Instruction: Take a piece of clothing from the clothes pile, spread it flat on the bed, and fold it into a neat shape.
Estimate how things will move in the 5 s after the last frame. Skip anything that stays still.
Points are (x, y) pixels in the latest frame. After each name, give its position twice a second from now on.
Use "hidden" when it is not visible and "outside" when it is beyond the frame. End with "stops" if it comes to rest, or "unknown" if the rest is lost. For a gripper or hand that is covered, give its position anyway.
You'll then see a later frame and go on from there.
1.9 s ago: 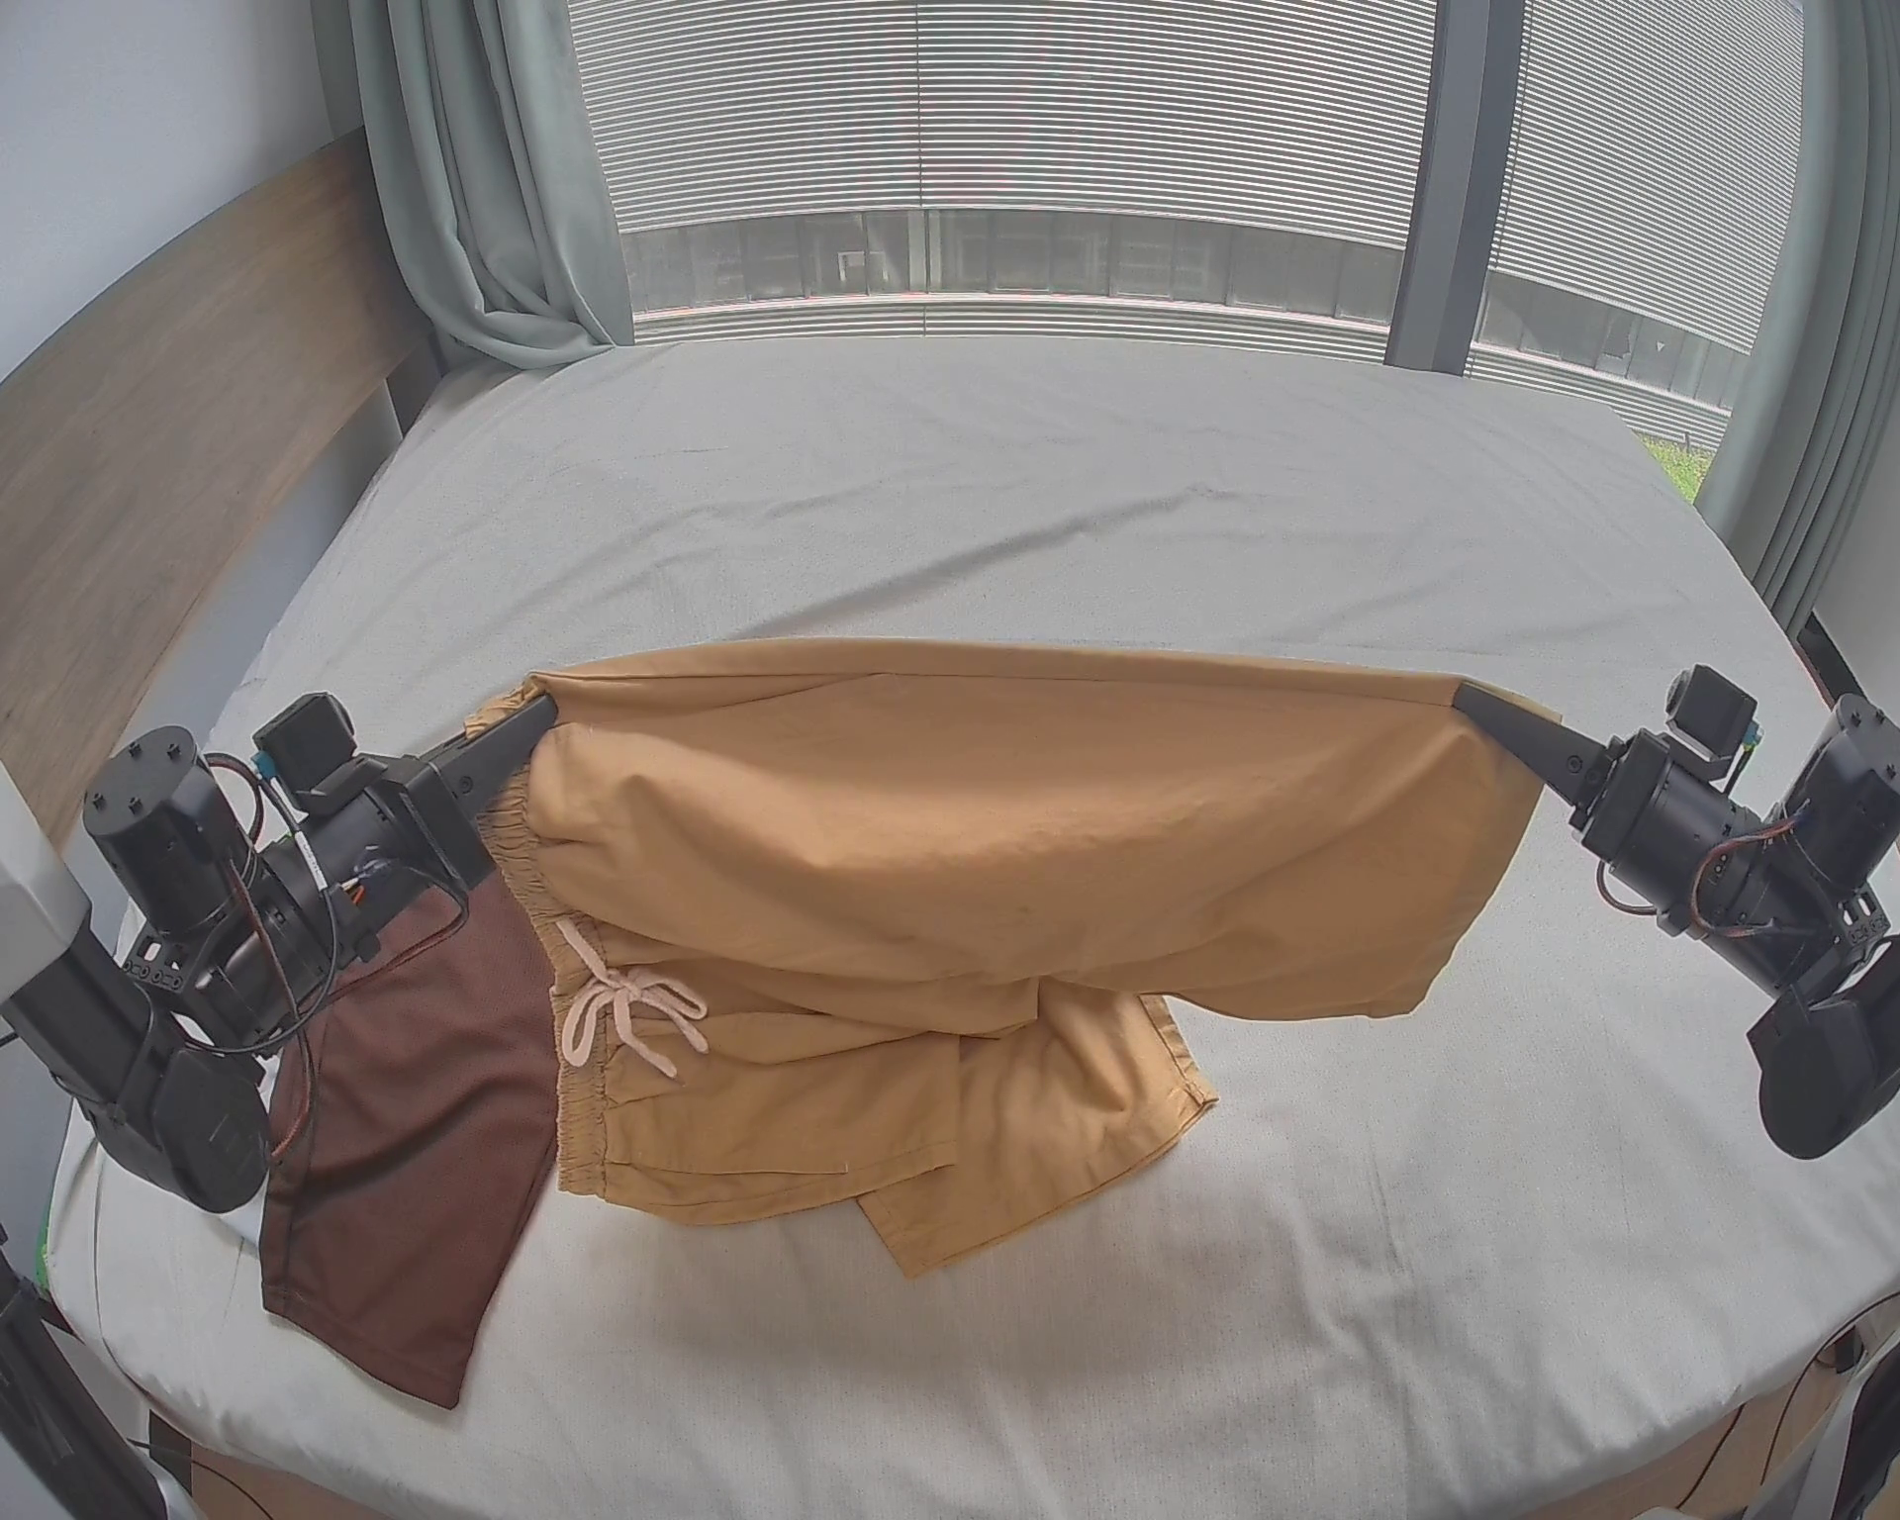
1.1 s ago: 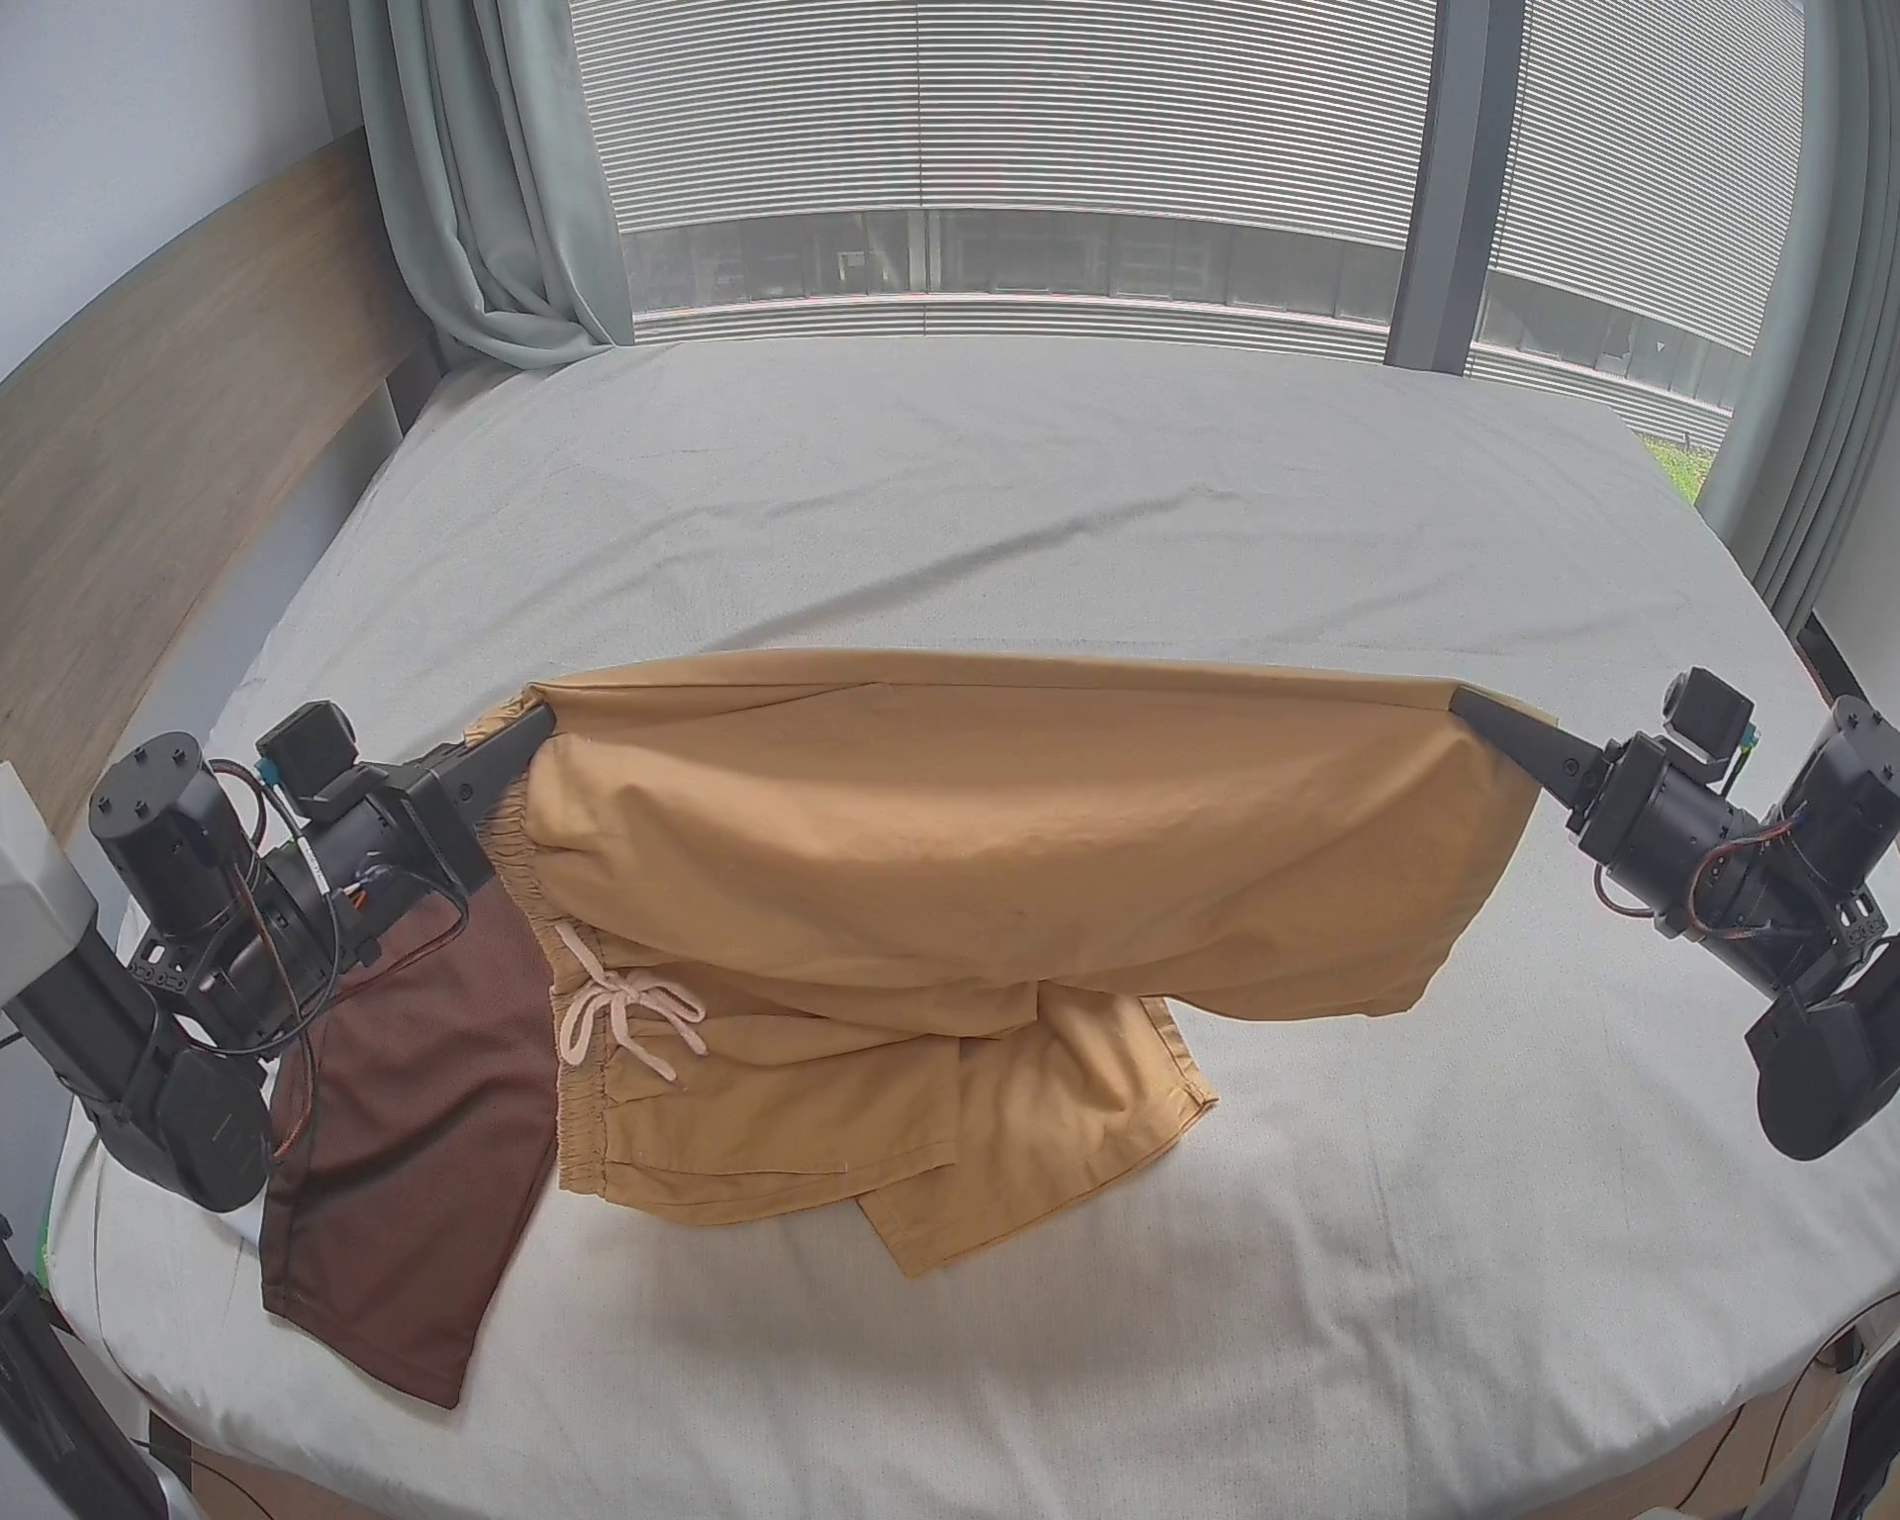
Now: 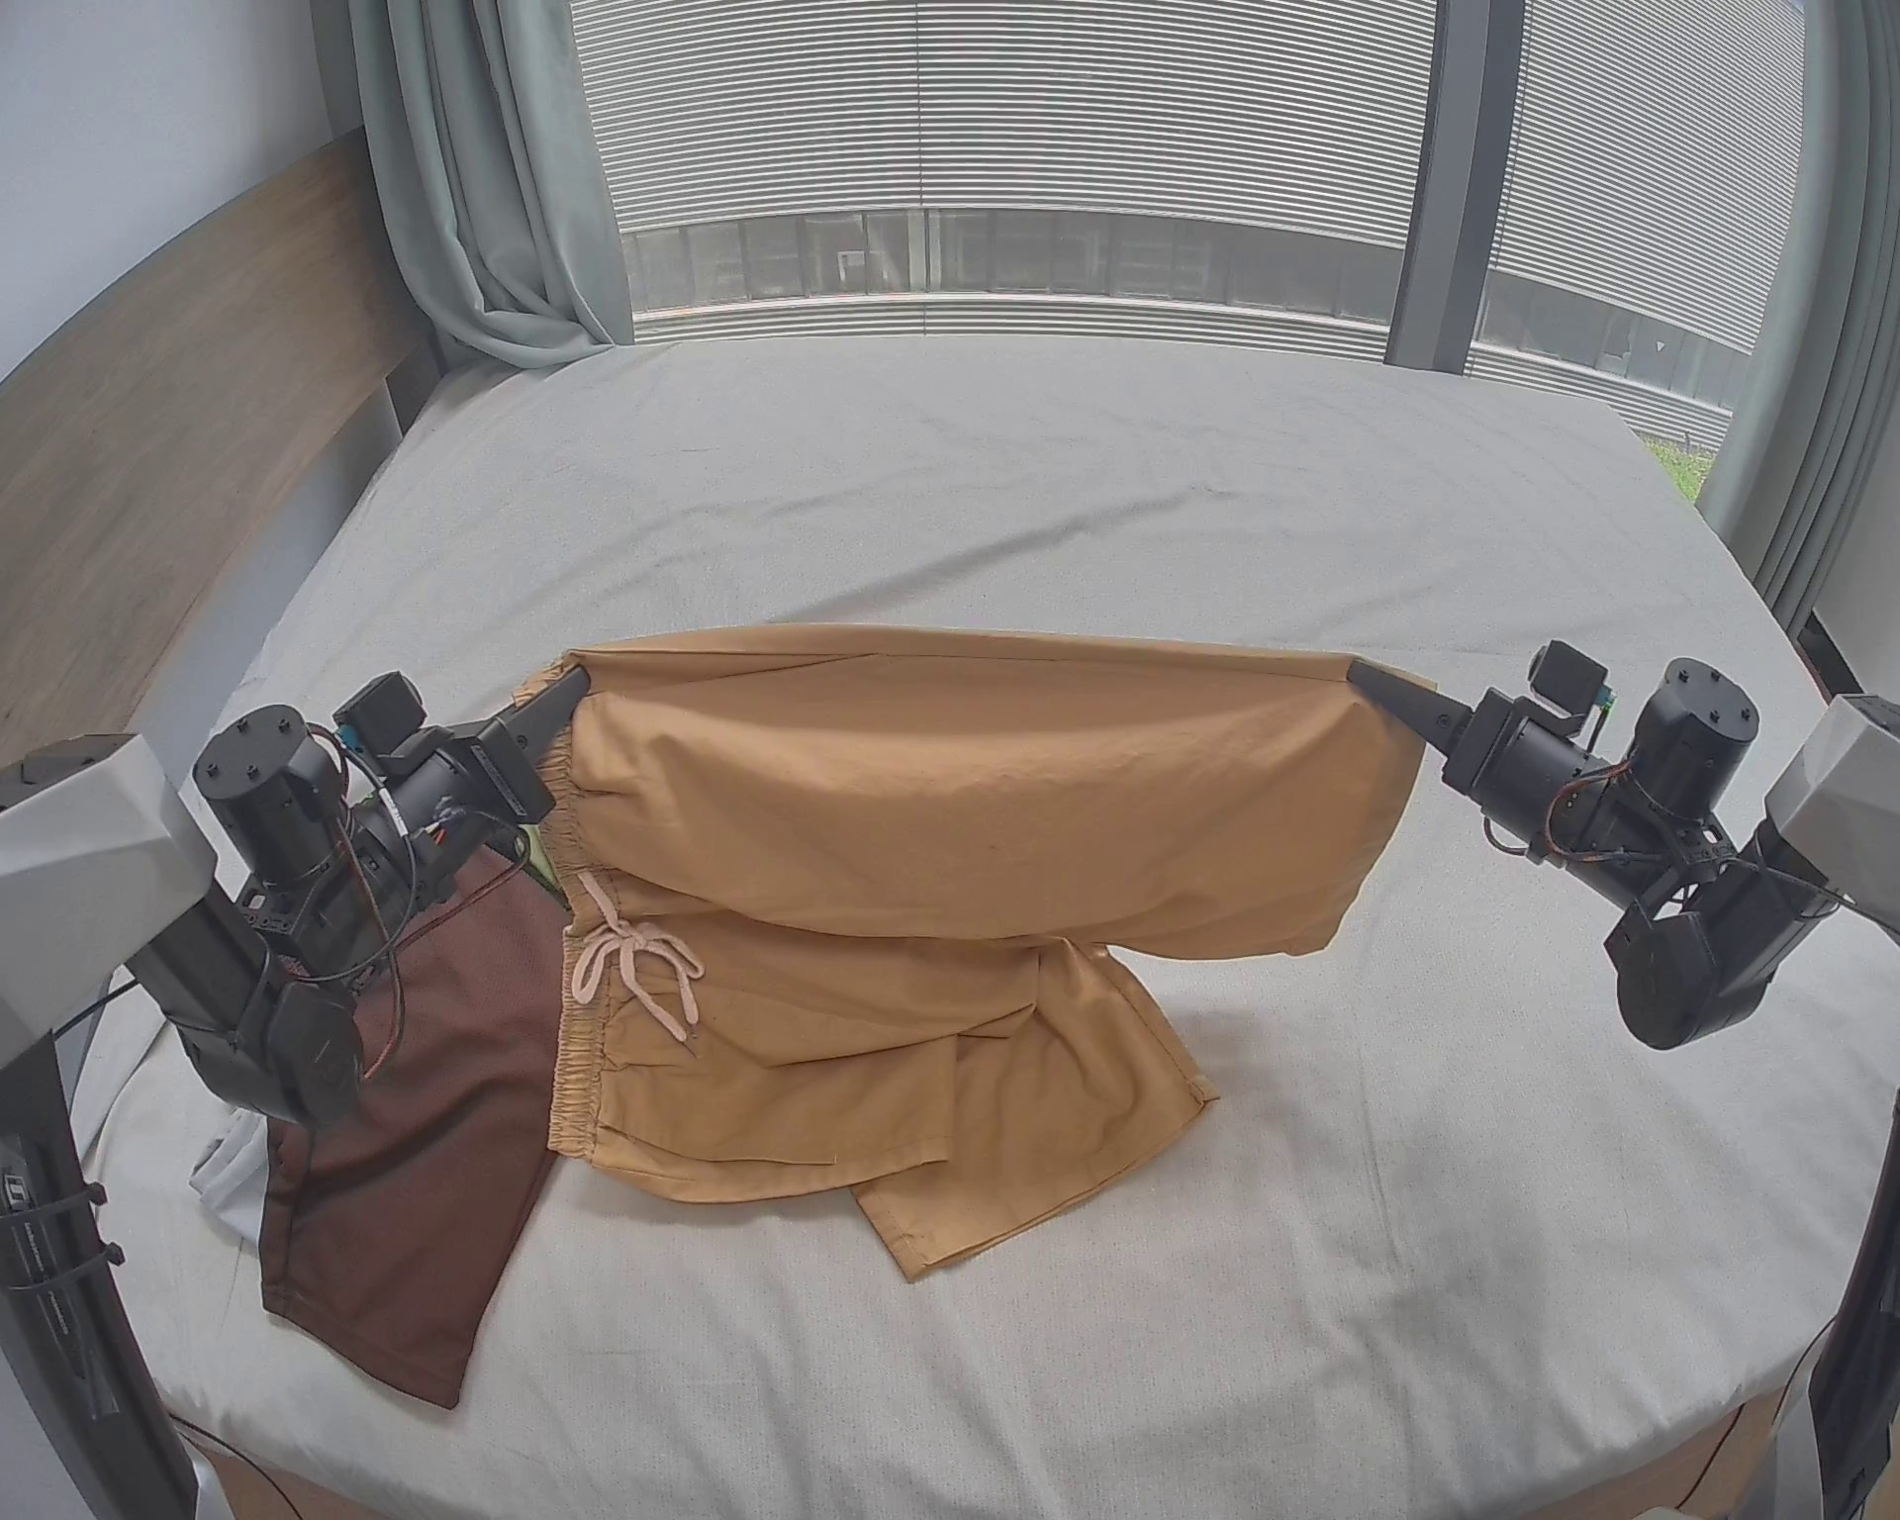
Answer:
tan drawstring shorts: (929, 894) (923, 896) (919, 900) (917, 901) (914, 913) (908, 936) (902, 959) stops
robot's left gripper: (545, 698) (567, 688) (583, 694) (598, 695) (607, 696) (612, 755) (572, 845) (563, 911) (565, 968) stops
robot's right gripper: (1394, 684) (1342, 675) (1302, 668) (1285, 655) (1289, 644) (1301, 757) (1300, 880) (1263, 1006) (1223, 1095) (1191, 1145) (1165, 1123)

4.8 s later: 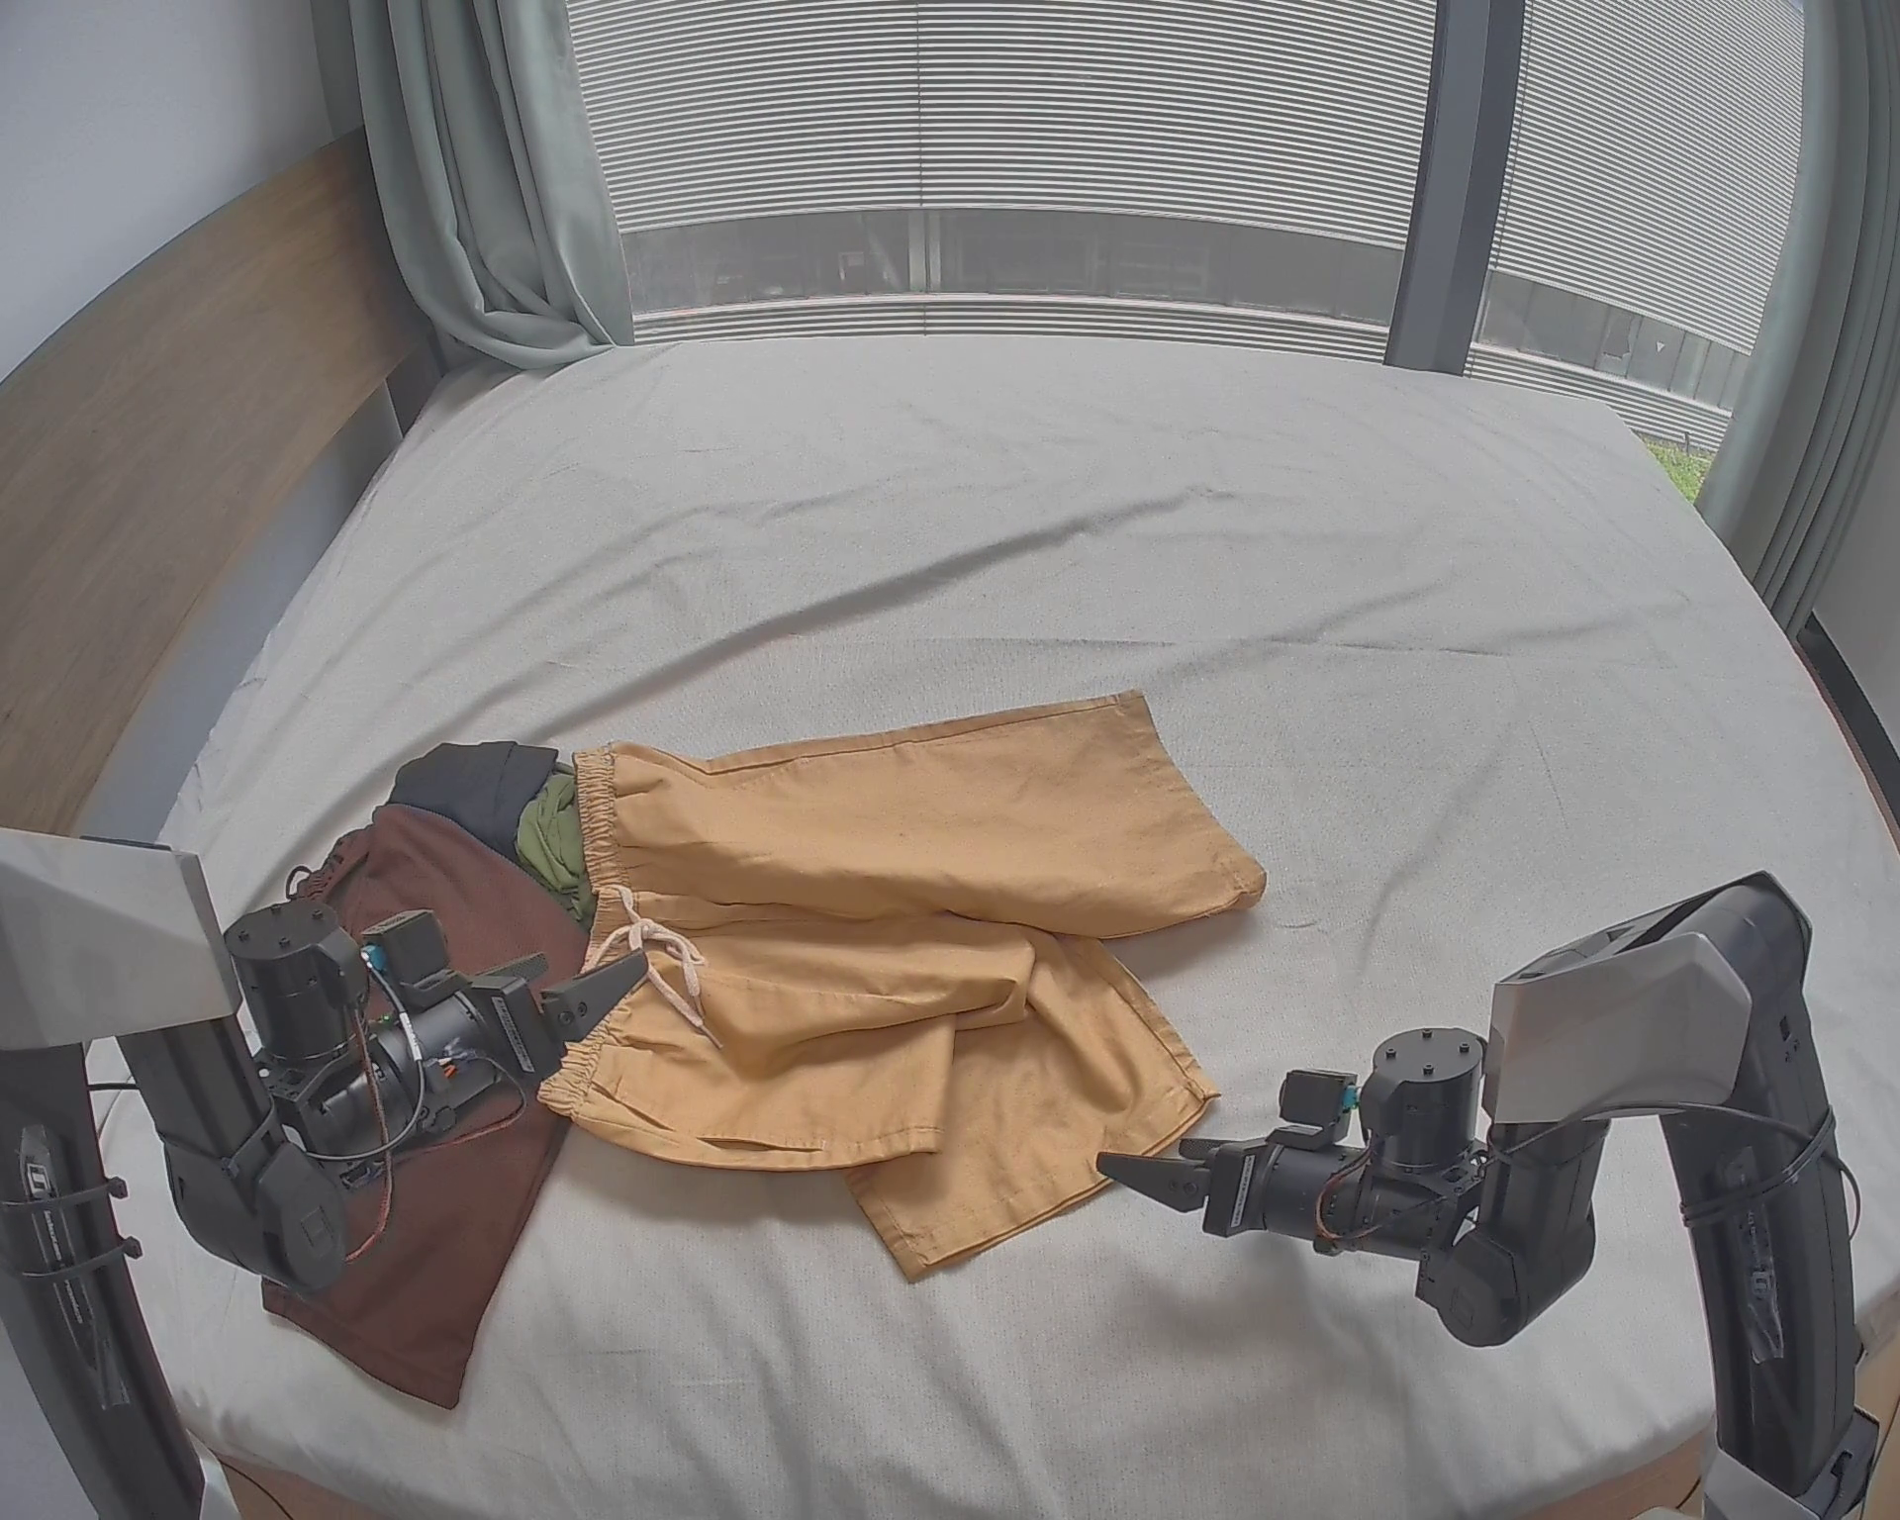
robot's left gripper: (561, 973) (558, 970) (559, 970) (558, 971) (561, 978) (551, 968) (534, 1042) (535, 1081) (568, 1096) (568, 1083) (566, 1078)
robot's right gripper: (1174, 1149) (1169, 1113) (1233, 1066) (1292, 1002) (1296, 984) (1306, 1074) (1314, 1075) (1312, 1083) (1310, 1090) (1306, 1102) (1270, 1164)

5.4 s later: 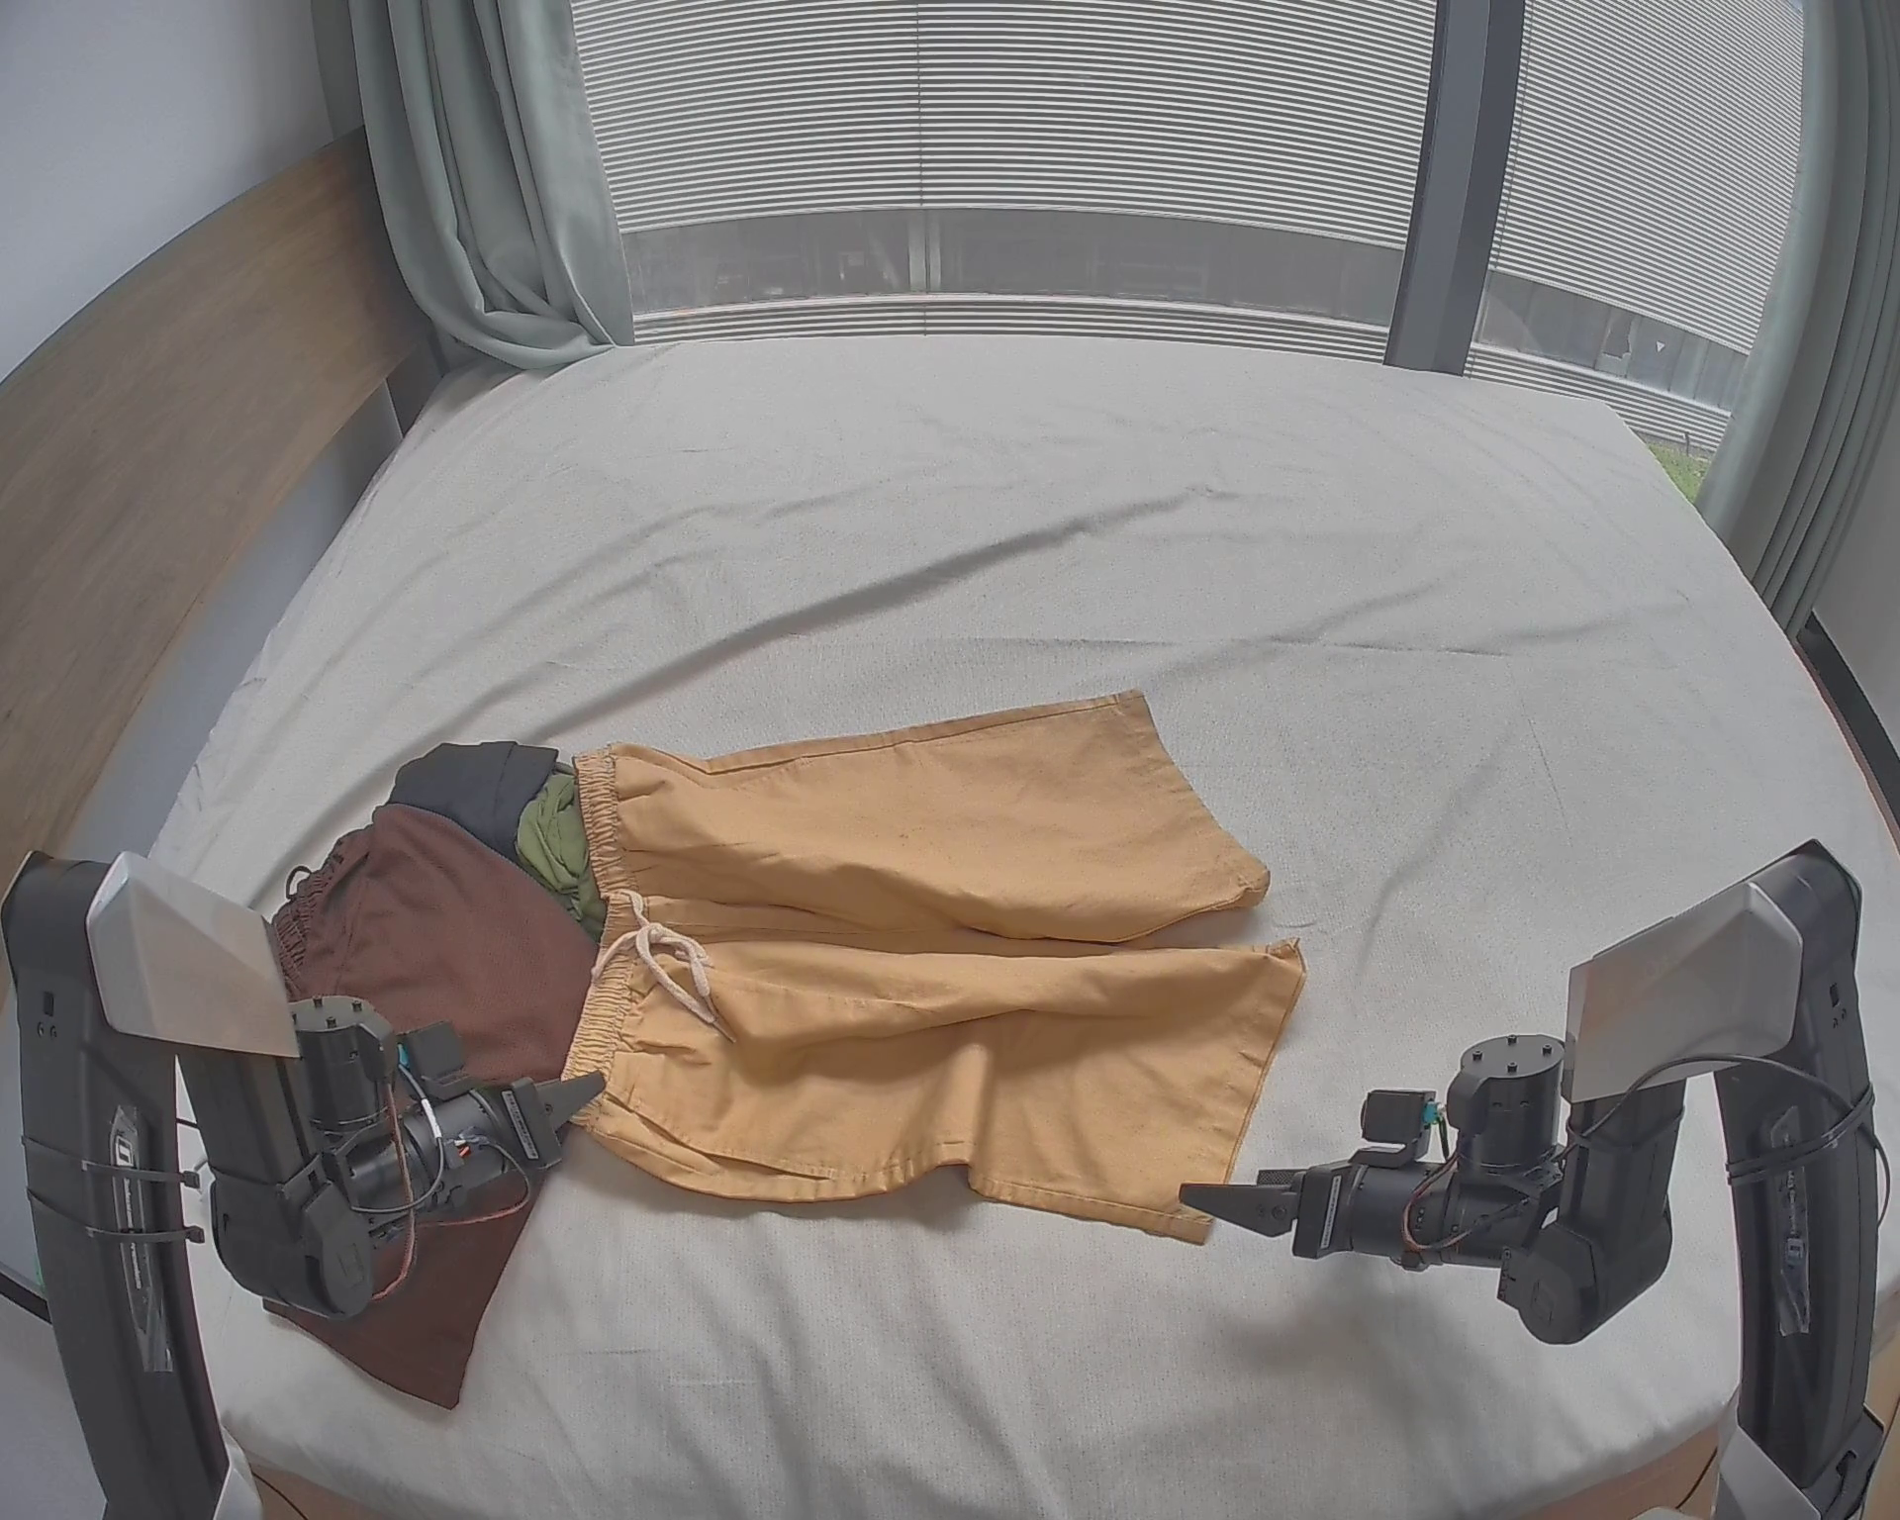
tan drawstring shorts: (932, 962) (932, 962) (932, 962) (932, 962) (932, 962) (932, 962) (935, 974) (935, 1005) (939, 1034) (943, 1060) (946, 1070)
robot's left gripper: (562, 1091) (567, 1106) (564, 1099) (563, 1091) (563, 1088) (564, 1090) (565, 1107) (557, 1193) (549, 1255) (538, 1275) (547, 1285)
robot's right gripper: (1257, 1184) (1256, 1189) (1242, 1205) (1204, 1222) (1195, 1211) (1199, 1213) (1242, 1229) (1289, 1247) (1317, 1280) (1334, 1300) (1347, 1319)

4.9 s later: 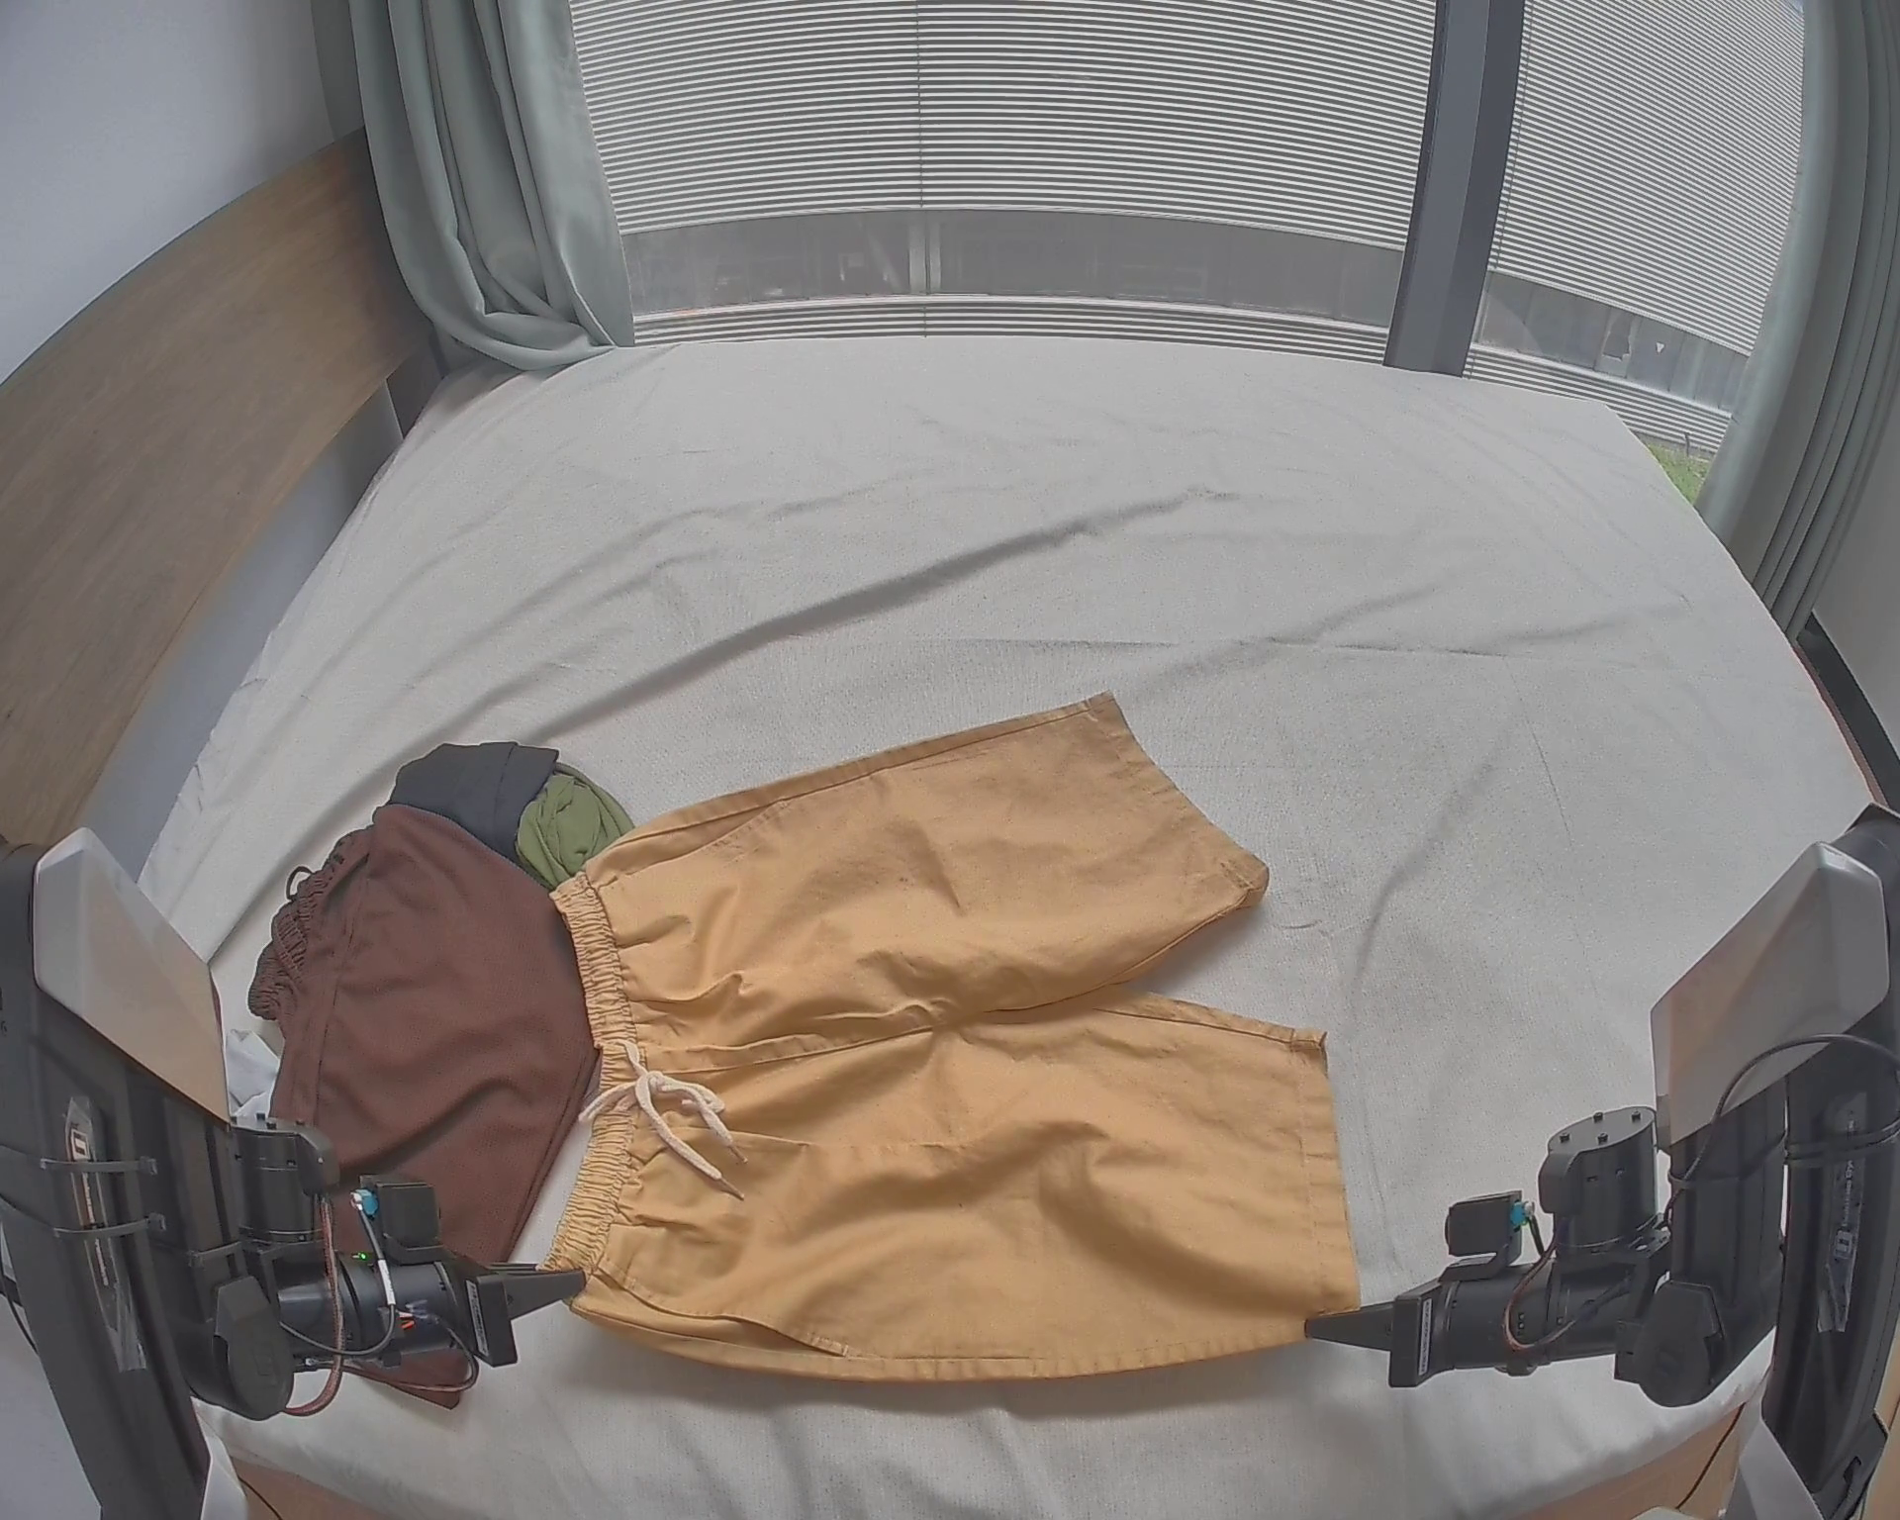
tan drawstring shorts: (947, 1072) (944, 1063) (926, 995) (923, 974) (927, 952) (944, 928) (949, 907) (951, 886) stops
robot's left gripper: (545, 1283) (539, 1238) (523, 1115) (530, 1090) (521, 1055) (514, 1016) (520, 986) (519, 947) (525, 900) (533, 887) (537, 889)
robot's right gripper: (1346, 1320) (1351, 1275) (1353, 1120) (1350, 1038) (1334, 985) (1311, 853) (1280, 735) (1228, 646) (1188, 646) (1174, 645) (1174, 669)

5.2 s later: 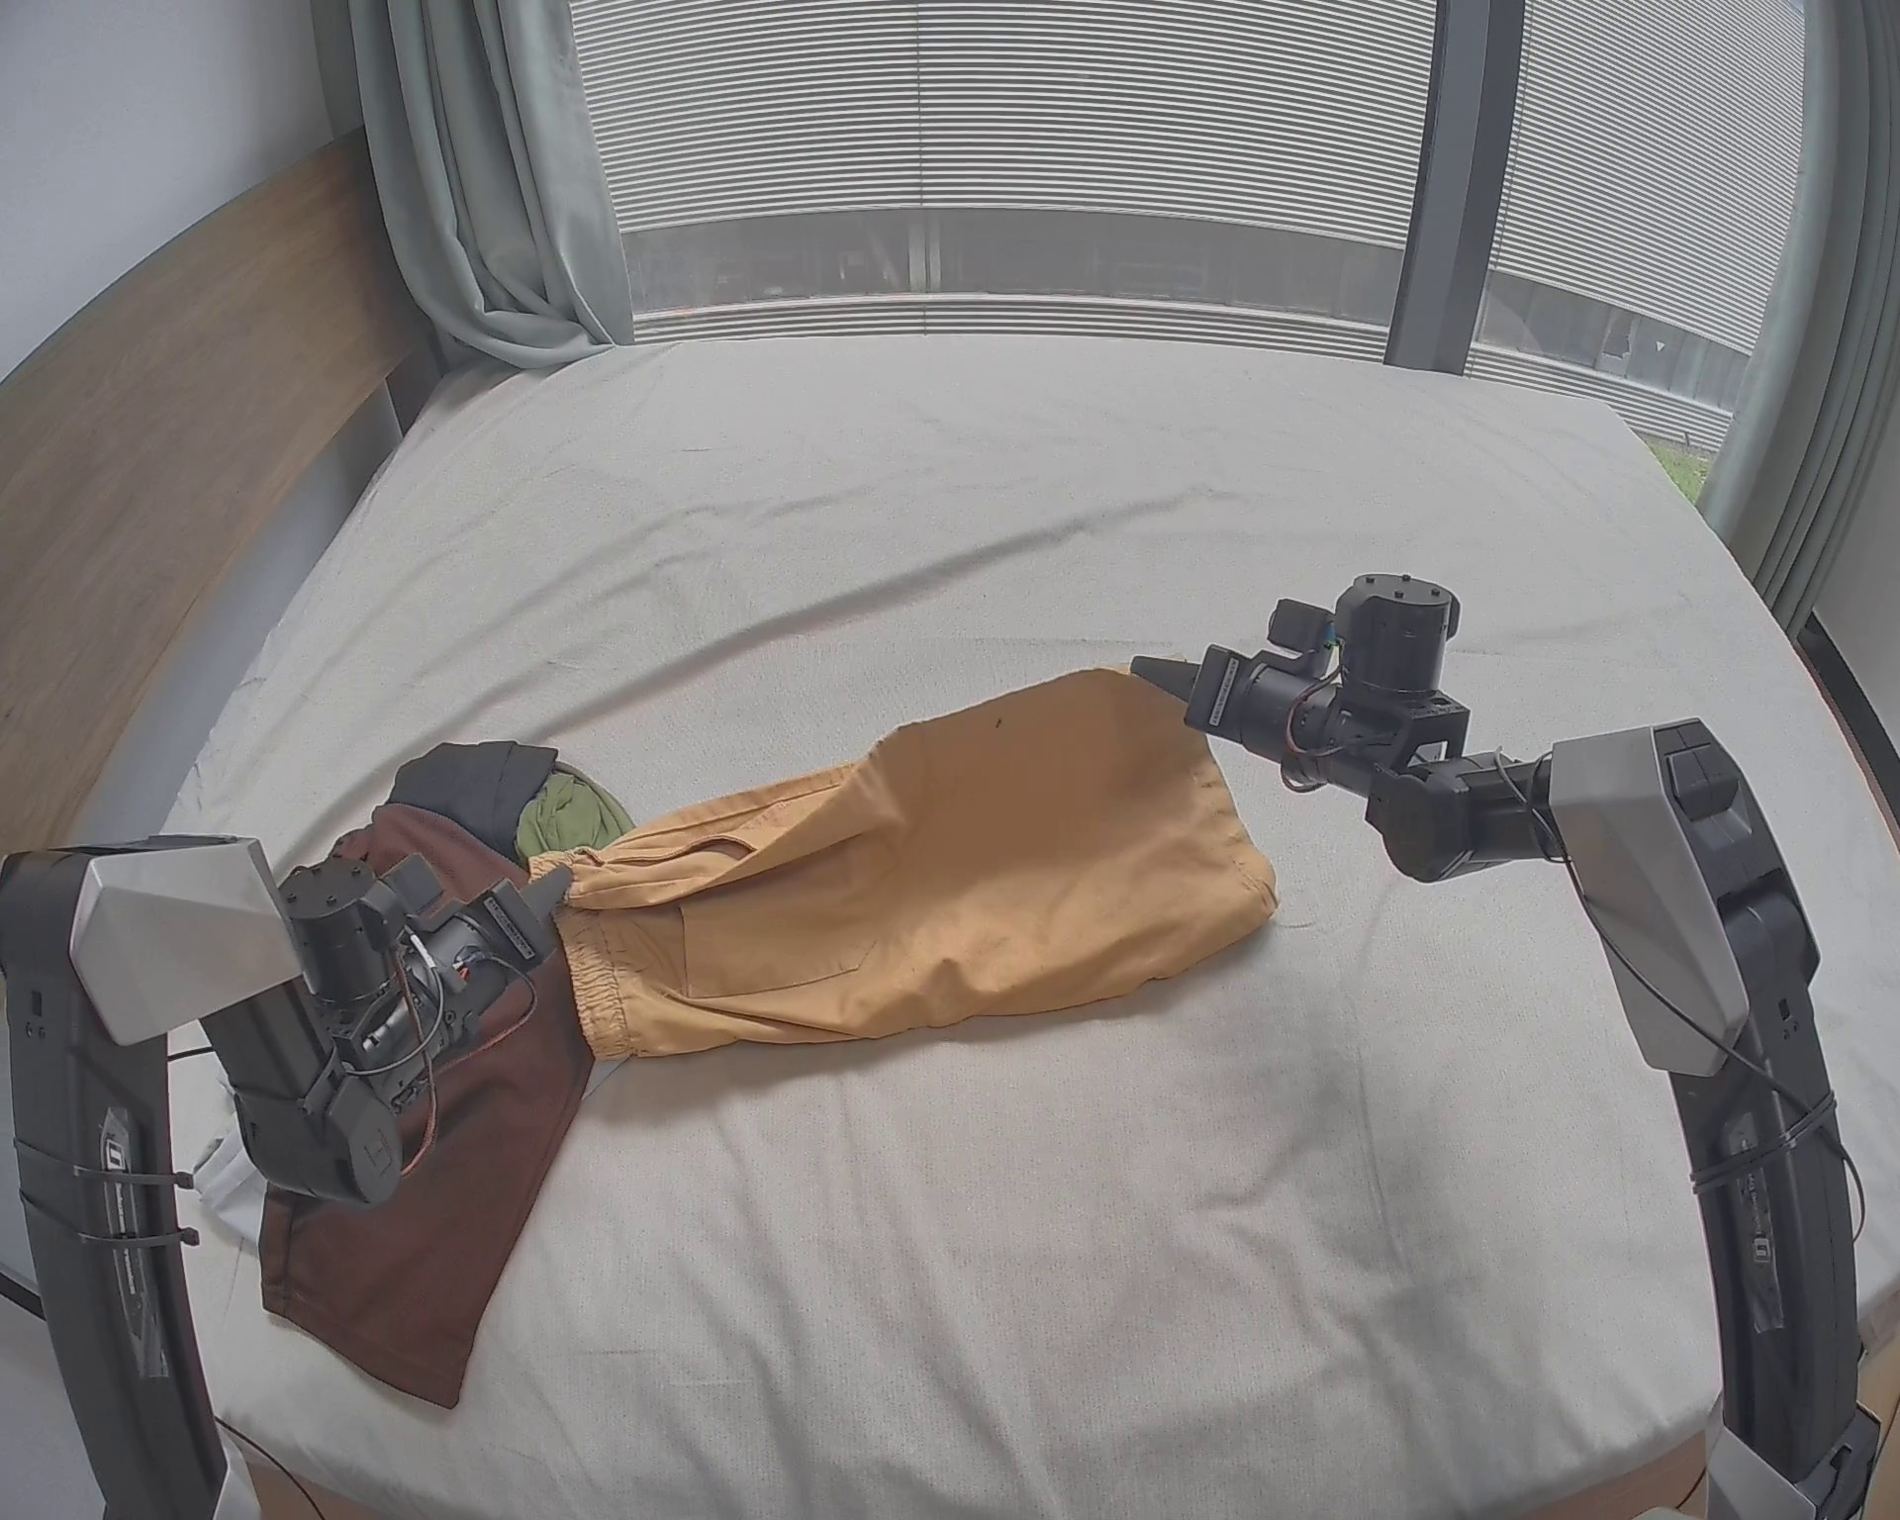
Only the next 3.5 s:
robot's left gripper: (539, 890) (519, 874) (519, 867) (519, 887) (535, 948) (535, 961) stops
robot's right gripper: (1172, 674) (1177, 672) (1204, 749) (1202, 791) (1194, 881) (1185, 941) (1155, 972) (1094, 941)

